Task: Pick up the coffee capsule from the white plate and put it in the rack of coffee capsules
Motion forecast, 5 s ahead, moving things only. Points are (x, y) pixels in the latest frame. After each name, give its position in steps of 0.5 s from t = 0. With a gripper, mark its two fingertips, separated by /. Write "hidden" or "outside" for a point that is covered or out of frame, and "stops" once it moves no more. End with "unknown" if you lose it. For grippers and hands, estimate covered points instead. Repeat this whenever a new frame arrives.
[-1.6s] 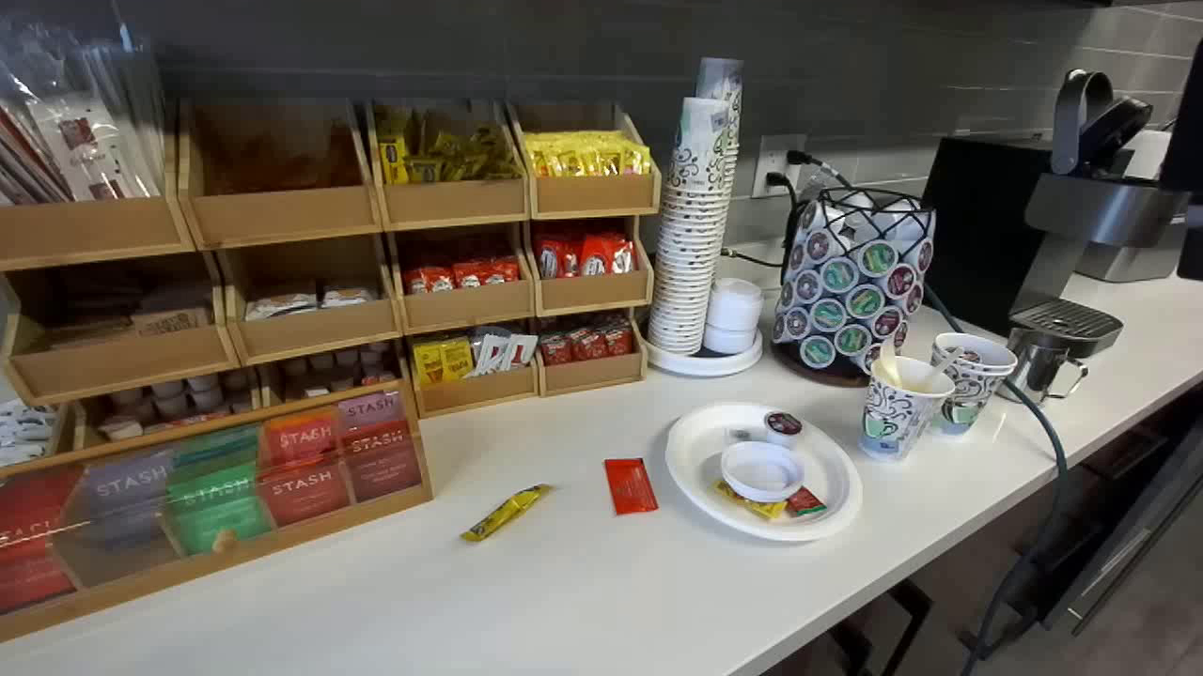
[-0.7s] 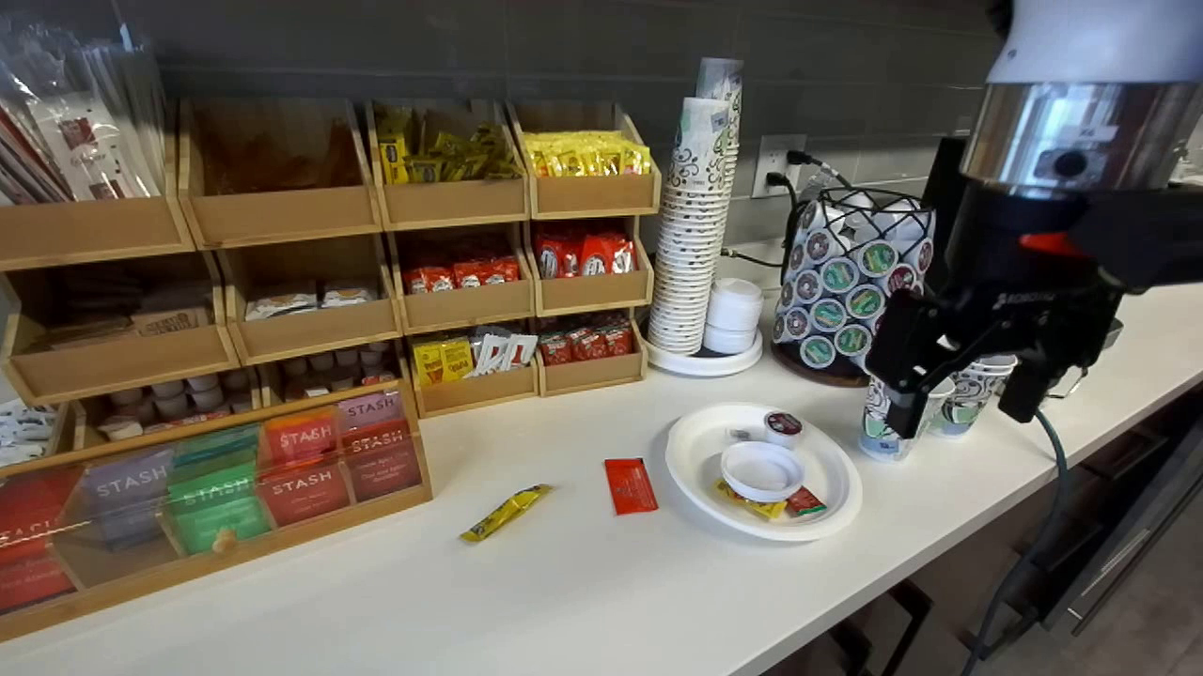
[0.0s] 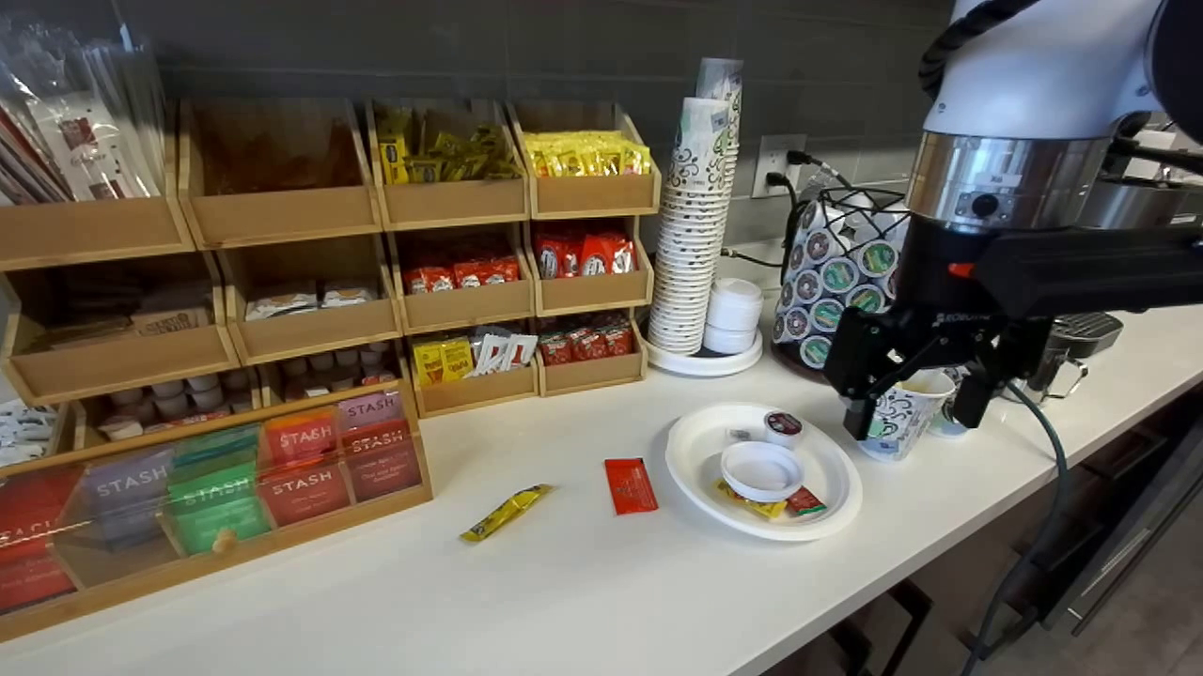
gripper: (958, 420)/(859, 431) (854, 424)/(778, 427) (846, 414)/(773, 416) (833, 425)/(769, 434) (830, 420)/(768, 429) (824, 419)/(764, 431) (809, 420)/(756, 432) (803, 414)/(752, 425) (807, 418)/(758, 429) stops

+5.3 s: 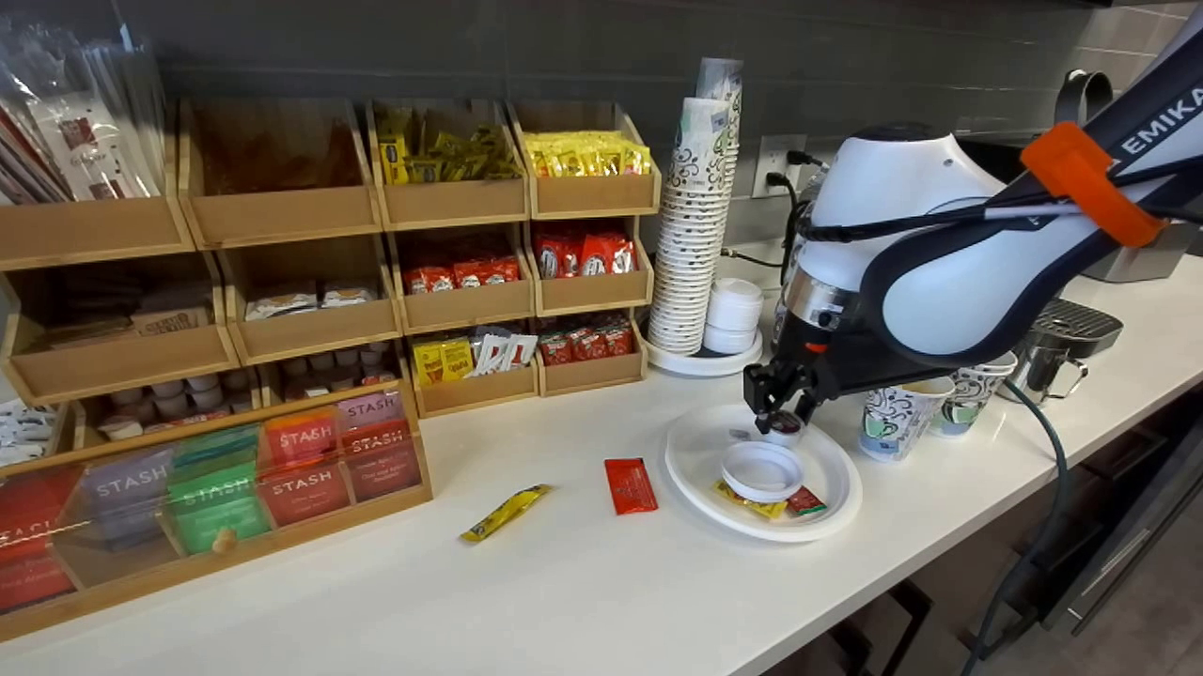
white coffee capsule with dark red lid: (782, 430) (824, 362) (867, 295) (912, 272) (958, 250) (974, 238) (976, 237) (971, 223) (969, 216) (961, 225) (936, 230)
gripper: (797, 419)/(764, 426) (800, 388)/(766, 391) (888, 291)/(853, 277) (971, 270)/(935, 254) (982, 256)/(946, 245) (1007, 231)/(969, 218) (1007, 231)/(970, 217) (1007, 224)/(970, 211) (1003, 211)/(964, 201) (1000, 203)/(960, 195) (965, 238)/(926, 233)

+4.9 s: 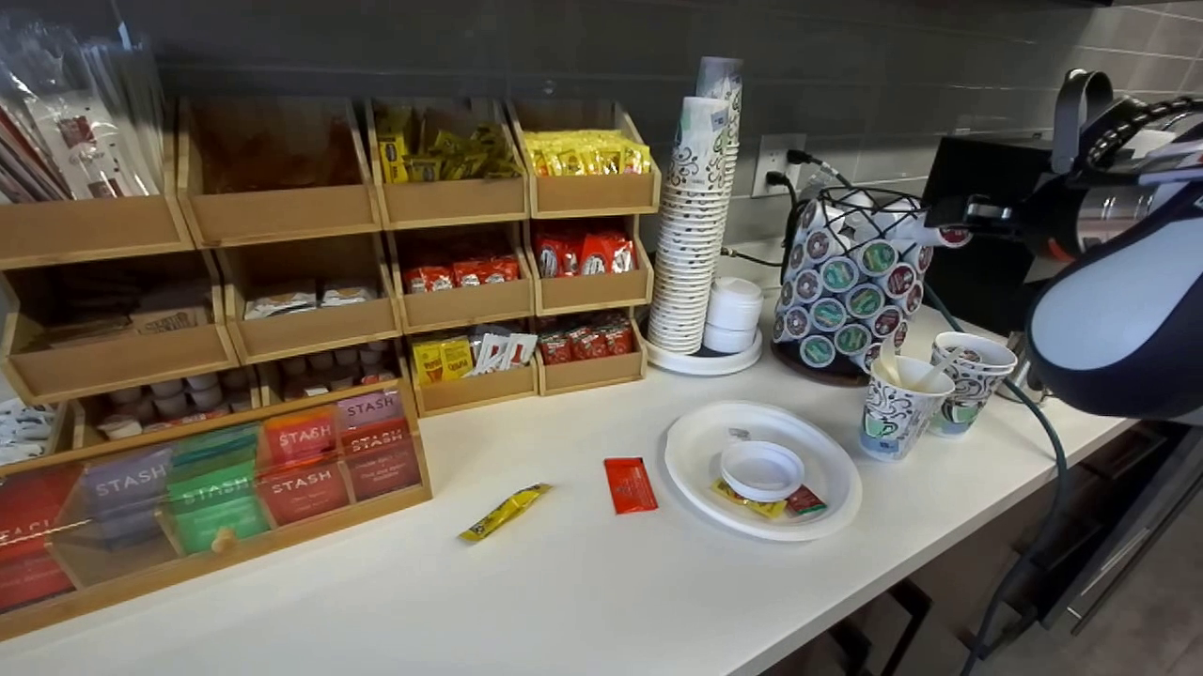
white coffee capsule with dark red lid: (940, 229) (925, 233) (912, 234) (912, 234) (915, 235) (910, 230) (910, 231) (899, 231) (893, 231) stops
gripper: (973, 224)/(934, 218) (958, 239)/(920, 234) (943, 230)/(905, 226) (949, 231)/(911, 228) (952, 232)/(913, 229) (946, 224)/(908, 220) (941, 229)/(904, 226) (932, 230)/(895, 227) (919, 232)/(882, 229) (913, 232)/(877, 231) (926, 236)/(864, 235)

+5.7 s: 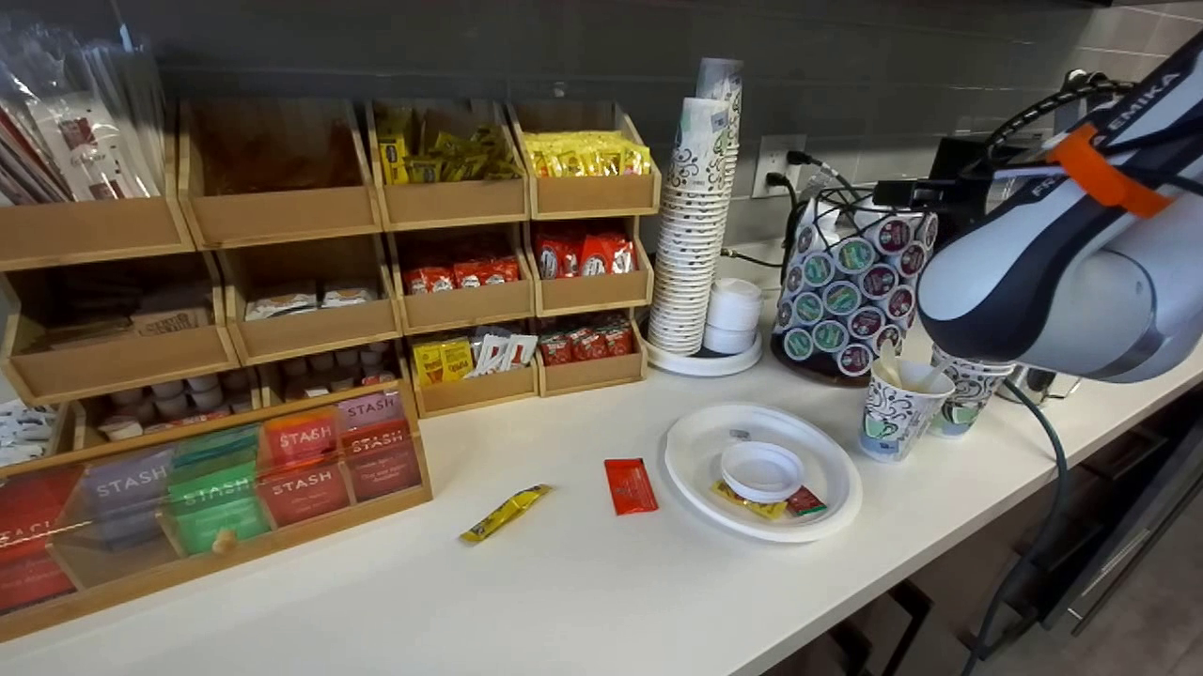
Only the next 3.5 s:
gripper: (947, 196)/(881, 194) (1004, 230)/(933, 237) (995, 225)/(924, 231) (936, 249)/(876, 249) (952, 242)/(890, 241) (955, 235)/(893, 234) (949, 233)/(886, 233) (965, 237)/(902, 236)

